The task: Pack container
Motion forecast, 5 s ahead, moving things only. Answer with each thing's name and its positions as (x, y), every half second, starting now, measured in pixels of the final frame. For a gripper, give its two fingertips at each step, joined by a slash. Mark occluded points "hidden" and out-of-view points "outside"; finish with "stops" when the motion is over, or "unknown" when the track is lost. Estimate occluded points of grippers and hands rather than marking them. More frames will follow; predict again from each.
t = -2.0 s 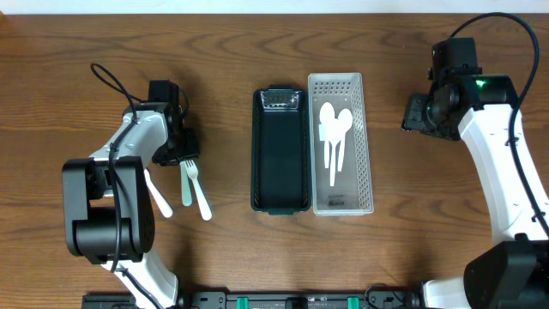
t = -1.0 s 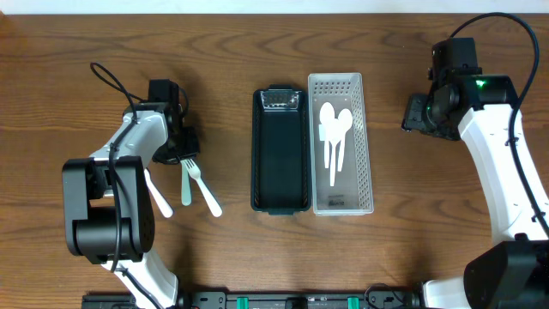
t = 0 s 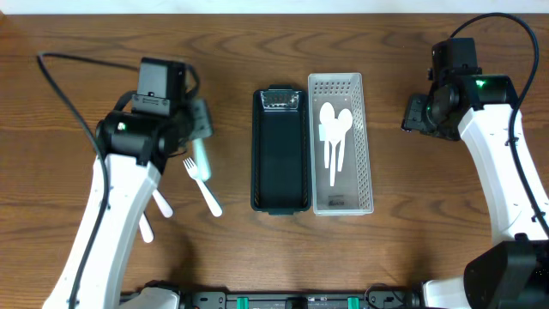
mint green plastic fork: (198, 148) (243, 156) (277, 161) (274, 157) stops
robot's left gripper: (185, 120)/(195, 118) (262, 113)/(271, 113) (275, 139)/(288, 139) (244, 123)/(285, 124) (156, 155)/(191, 127) (176, 184)/(208, 162) (180, 188)/(214, 168) (182, 189)/(215, 171) (189, 186)/(208, 175) (196, 182)/(202, 179) (198, 181)/(200, 180)

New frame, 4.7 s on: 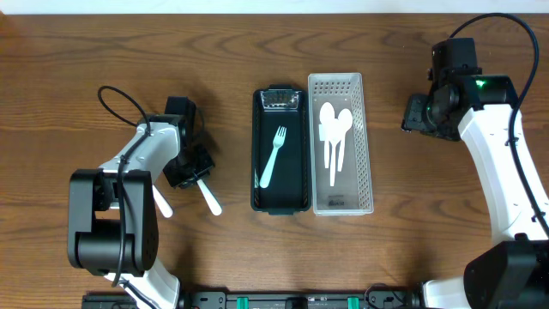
white plastic fork: (202, 185) (206, 170) (245, 148) (279, 153) (284, 167) stops
robot's left gripper: (196, 182)/(201, 179) (197, 177)/(199, 176) (256, 124)/(259, 124) (278, 144)/(281, 144) (266, 143)/(290, 148) (188, 119)/(226, 115) (110, 157)/(145, 131) (126, 173)/(158, 151) (139, 181)/(168, 159) stops
robot's right gripper: (409, 121)/(437, 127) (409, 121)/(437, 127) (409, 120)/(437, 127) (409, 120)/(437, 127) (408, 121)/(438, 127) (407, 120)/(439, 127) (407, 124)/(440, 131) (407, 128)/(440, 134) (407, 133)/(441, 139) stops

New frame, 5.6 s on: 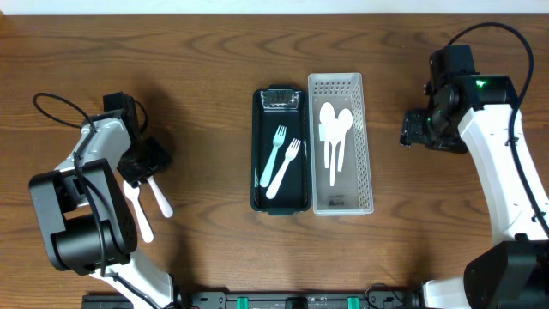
white plastic fork: (155, 188) (158, 187) (157, 186) (157, 185) (158, 180) (234, 142) (277, 157) (277, 163) stops
robot's left gripper: (145, 180)/(164, 167) (148, 178)/(160, 170) (149, 177)/(158, 171) (147, 176)/(155, 172) (147, 164)/(154, 160) (224, 117)/(233, 116) (276, 136)/(284, 136) (260, 137)/(288, 141) (118, 130)/(161, 112) (100, 203)/(131, 174) (114, 209)/(145, 183)

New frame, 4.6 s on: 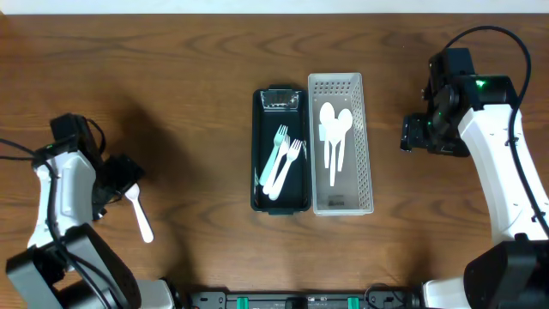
white plastic spoon: (138, 209) (138, 209) (138, 209) (138, 209) (141, 205) (140, 203) (148, 202) (155, 202) (218, 173) (273, 158) (273, 160)
robot's left gripper: (105, 208)/(136, 180) (116, 209)/(146, 183) (120, 203)/(149, 182) (126, 201)/(143, 189) (132, 199)/(141, 193) (135, 198)/(140, 195) (136, 197)/(139, 195) (151, 197)/(153, 195) (226, 117)/(229, 116) (277, 142)/(279, 142) (260, 130)/(300, 138)
robot's right gripper: (407, 145)/(443, 149) (407, 145)/(443, 149) (407, 145)/(443, 149) (407, 145)/(443, 149) (408, 147)/(443, 151) (407, 147)/(443, 151) (407, 147)/(443, 151) (408, 137)/(441, 142) (406, 130)/(441, 136) (406, 131)/(441, 137) (405, 124)/(441, 130)

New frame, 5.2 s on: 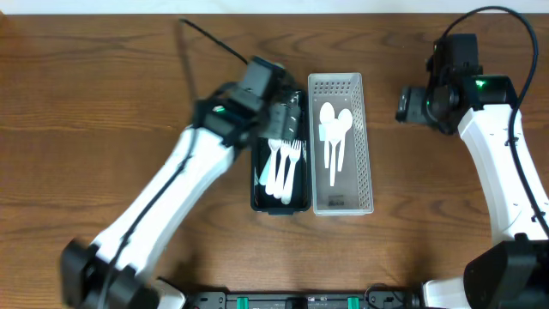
robot's left gripper: (242, 106)/(287, 115) (147, 82)/(195, 75) (106, 102)/(161, 88) (110, 173)/(161, 157) (104, 204)/(154, 187) (105, 209)/(155, 192) stops
robot's right gripper: (402, 106)/(442, 113) (390, 32)/(438, 36) (412, 49)/(465, 55) (417, 159)/(471, 165) (438, 193)/(493, 204) (436, 208)/(490, 217) (442, 214)/(496, 226) (427, 175)/(481, 179) (398, 174)/(447, 170) stops

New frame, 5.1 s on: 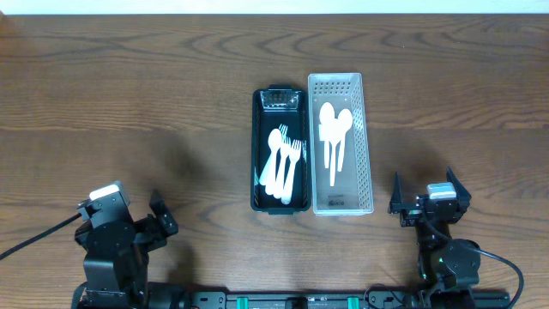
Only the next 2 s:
robot's left gripper: (105, 209)/(155, 192) (91, 223)/(138, 199) (115, 185)/(158, 169) (119, 184)/(162, 170) (120, 184)/(162, 170)

